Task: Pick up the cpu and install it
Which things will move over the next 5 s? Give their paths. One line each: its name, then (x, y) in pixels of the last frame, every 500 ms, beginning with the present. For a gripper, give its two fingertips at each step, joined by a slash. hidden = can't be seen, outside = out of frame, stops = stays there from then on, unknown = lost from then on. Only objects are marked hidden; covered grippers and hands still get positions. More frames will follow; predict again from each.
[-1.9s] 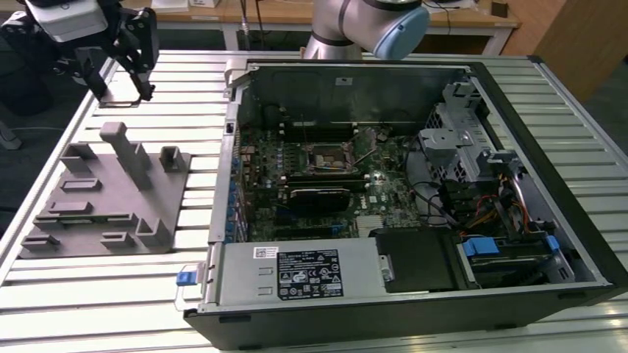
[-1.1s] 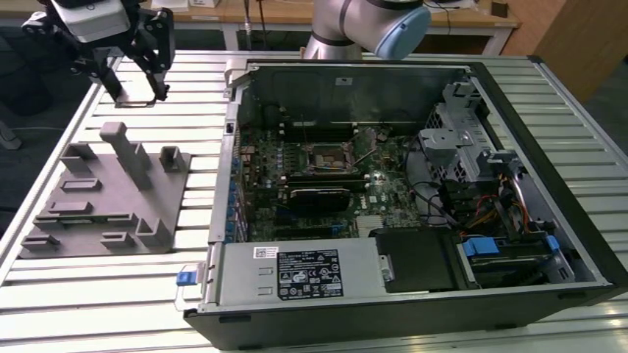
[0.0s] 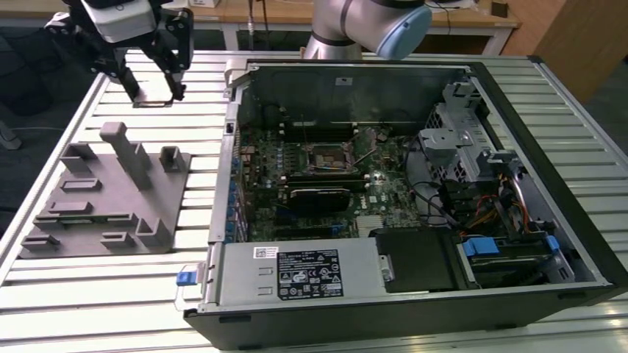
square silver cpu: (152, 93) (161, 93) (170, 93) (177, 93) (184, 93) (192, 93) (199, 94) (206, 94) (214, 95) (224, 97) (234, 99)
gripper: (185, 108)/(150, 110) (193, 108)/(159, 110) (201, 108)/(167, 110) (208, 108)/(173, 110) (214, 108)/(180, 110) (221, 108)/(186, 110) (227, 108)/(193, 110) (233, 108)/(199, 110) (241, 109)/(207, 111) (250, 111)/(217, 113) (258, 112)/(225, 114)

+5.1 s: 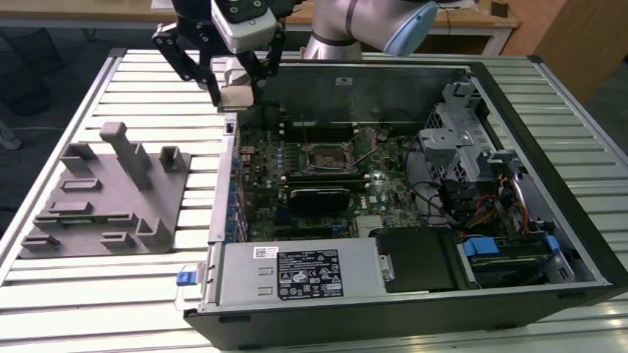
square silver cpu: (235, 99) (245, 101) (253, 102) (260, 103) (268, 105) (275, 106) (282, 107) (288, 109) (294, 110) (300, 111) (306, 113)
gripper: (260, 112)/(227, 114) (268, 114)/(235, 115) (274, 115)/(242, 117) (281, 116)/(249, 118) (289, 117)/(257, 119) (295, 118)/(263, 120) (301, 119)/(270, 121) (306, 120)/(275, 122) (311, 121)/(281, 123) (317, 123)/(287, 124) (322, 124)/(292, 125)

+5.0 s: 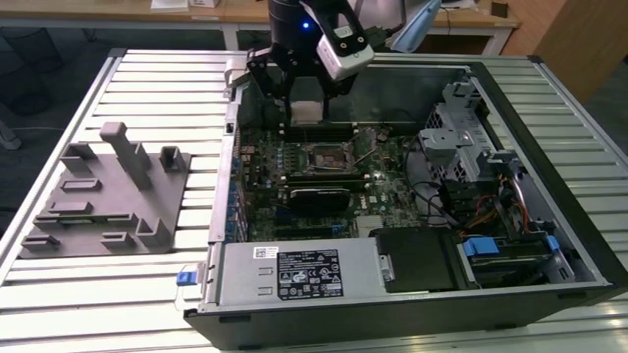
square silver cpu: (306, 113) (312, 113) (318, 115) (323, 117) (326, 122) (328, 125) (330, 127) (331, 130) (332, 132) stops
gripper: (322, 124)/(292, 125) (328, 125)/(298, 126) (334, 126)/(305, 127) (338, 128)/(309, 129) (340, 131)/(311, 133) (341, 134)/(313, 135) (343, 137)/(316, 138) (344, 139)/(317, 140) stops

